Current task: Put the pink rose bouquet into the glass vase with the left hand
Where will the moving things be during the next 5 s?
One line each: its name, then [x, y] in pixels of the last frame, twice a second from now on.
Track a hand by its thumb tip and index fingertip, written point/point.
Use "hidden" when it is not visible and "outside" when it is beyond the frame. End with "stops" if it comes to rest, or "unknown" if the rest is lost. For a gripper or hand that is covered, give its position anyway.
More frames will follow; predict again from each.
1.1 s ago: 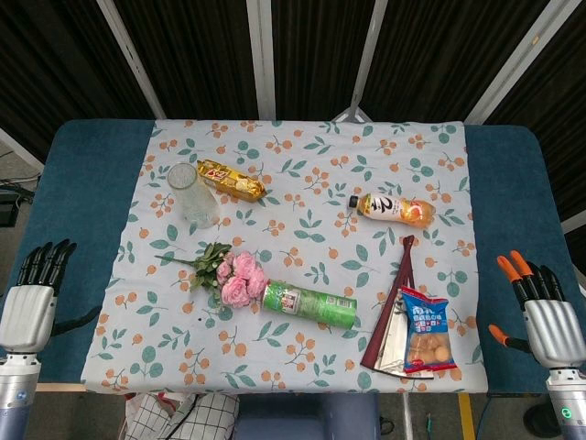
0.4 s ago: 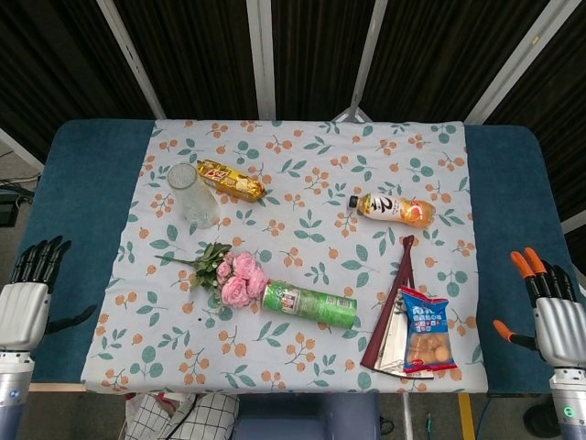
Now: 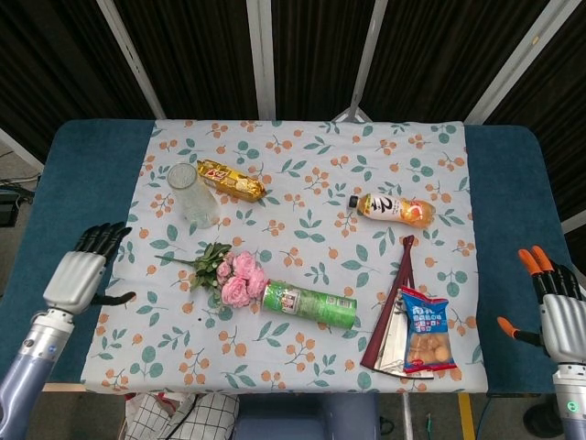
pink rose bouquet: [224, 274] [224, 274] [224, 271] [226, 265] [254, 250] [212, 160] [177, 114] [190, 130] [190, 147] [177, 177] [160, 203]
left robot hand: [134, 294]/[130, 229] [203, 295]/[215, 236] [230, 291]/[249, 235] [233, 277]/[244, 239] [249, 262]/[270, 220] [190, 180]/[210, 117] [161, 137]/[168, 76] [173, 155]/[180, 97] [175, 170]/[180, 115] [157, 199]/[164, 118] [119, 219]/[103, 148]
right robot hand: [499, 319]/[521, 251] [507, 317]/[533, 250] [513, 314]/[544, 248] [516, 313]/[552, 247] [517, 312]/[554, 247] [524, 307]/[563, 245] [529, 305]/[571, 245] [536, 305]/[581, 246] [537, 306]/[580, 247] [537, 307]/[581, 247] [529, 307]/[571, 247]

